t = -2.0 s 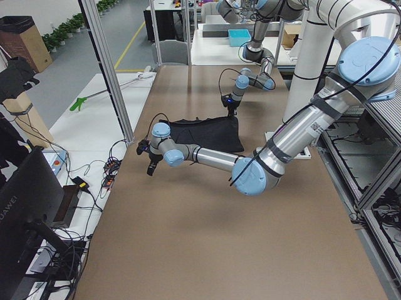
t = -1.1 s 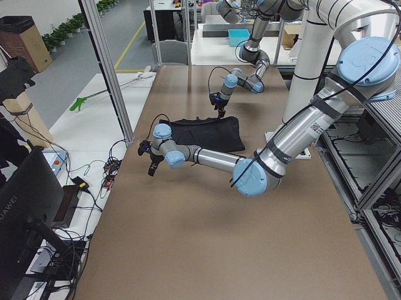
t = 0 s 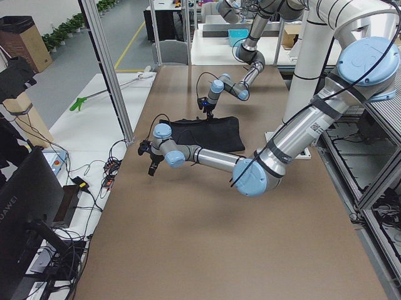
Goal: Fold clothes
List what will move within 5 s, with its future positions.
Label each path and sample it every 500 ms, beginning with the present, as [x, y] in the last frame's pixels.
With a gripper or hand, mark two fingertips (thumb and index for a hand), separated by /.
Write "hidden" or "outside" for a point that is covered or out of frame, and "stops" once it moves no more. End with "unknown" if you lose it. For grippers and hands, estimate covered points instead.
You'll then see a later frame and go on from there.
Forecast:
left gripper: [150, 174]/[152, 176] [150, 174]/[152, 176] [150, 174]/[153, 176] [150, 175]/[153, 176] [150, 175]/[153, 177] [152, 175]/[155, 177] [155, 174]/[158, 176] [173, 162]/[175, 163] [202, 147]/[204, 150] [226, 146]/[228, 150] [239, 146]/[242, 151]
right gripper: [208, 121]/[210, 121] [204, 118]/[207, 116] [200, 121]/[202, 119] [194, 121]/[196, 120] [186, 118]/[189, 117] [185, 115]/[188, 114] [187, 113]/[189, 112] [195, 112]/[200, 110] [201, 112]/[209, 113] [208, 111]/[216, 113] [211, 110]/[219, 112]

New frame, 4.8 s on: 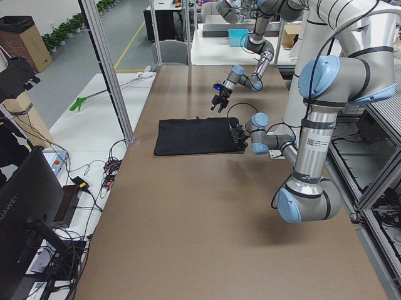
left gripper: [238, 146]/[241, 151] [240, 147]/[242, 152] [242, 147]/[243, 152] [241, 147]/[243, 151] [240, 147]/[242, 150] [240, 148]/[241, 149] [240, 148]/[241, 149] [239, 148]/[241, 149] [239, 146]/[240, 147] [238, 142]/[239, 144] [237, 137]/[238, 139]
right gripper: [211, 110]/[219, 112] [211, 110]/[219, 112] [211, 110]/[219, 113] [214, 113]/[221, 115] [217, 116]/[223, 117] [219, 118]/[225, 119] [221, 120]/[226, 121] [223, 122]/[226, 123] [224, 123]/[227, 123] [225, 122]/[227, 122] [227, 119]/[229, 120]

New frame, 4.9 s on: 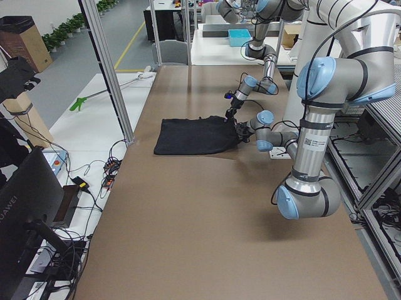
black garment: [198, 136] [206, 134] [212, 132] [206, 132] [204, 133] [201, 133] stops
left gripper: [237, 140]/[239, 142] [236, 129]/[237, 131] [232, 119]/[233, 121] [206, 116]/[208, 118] [195, 121]/[197, 123] [185, 127]/[187, 129] [175, 133]/[177, 134] stops
right gripper: [225, 121]/[227, 122] [232, 113]/[234, 113] [237, 105]/[239, 105] [222, 103]/[224, 103] [213, 103]/[215, 104] [203, 104]/[205, 104] [194, 105]/[197, 105] [202, 112]/[205, 112] [200, 114]/[202, 115] [190, 114]/[193, 115] [180, 114]/[183, 115]

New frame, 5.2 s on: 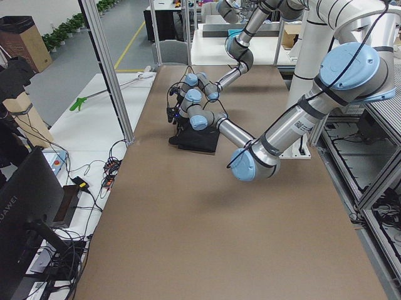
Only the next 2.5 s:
left gripper: [175, 134]/[179, 136] [170, 154]/[174, 154] [165, 173]/[170, 172] [162, 210]/[168, 209] [160, 250]/[166, 250] [157, 291]/[164, 291]
right gripper: [176, 114]/[179, 115] [181, 105]/[184, 104] [185, 95]/[189, 94] [192, 80]/[196, 80] [199, 65]/[203, 65] [206, 49]/[210, 50]
hand on the right: outside outside [83, 87]/[90, 84] [86, 85]/[92, 83] [89, 83]/[94, 83] [91, 82]/[97, 83]

